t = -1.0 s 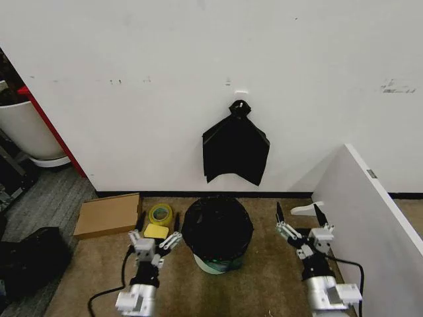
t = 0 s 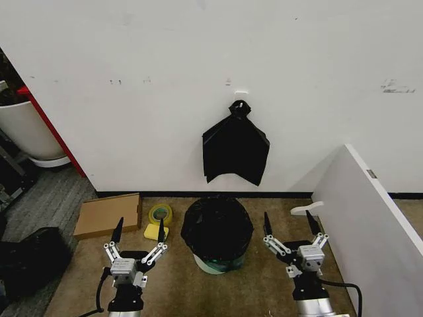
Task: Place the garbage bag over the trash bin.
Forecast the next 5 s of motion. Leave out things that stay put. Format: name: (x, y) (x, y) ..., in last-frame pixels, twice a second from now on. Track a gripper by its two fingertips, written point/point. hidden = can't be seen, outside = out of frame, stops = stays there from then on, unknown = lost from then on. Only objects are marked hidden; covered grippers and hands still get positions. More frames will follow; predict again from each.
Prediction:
robot's left gripper: (124, 221)/(161, 221) (123, 222)/(160, 223) (125, 224)/(162, 225) (126, 224)/(163, 226) (129, 227)/(165, 228) (134, 227)/(170, 228) (143, 229)/(177, 232) (140, 222)/(173, 225) (139, 221)/(172, 224) (143, 222)/(175, 225) (143, 222)/(176, 225)
robot's right gripper: (303, 211)/(267, 214) (309, 213)/(274, 215) stops

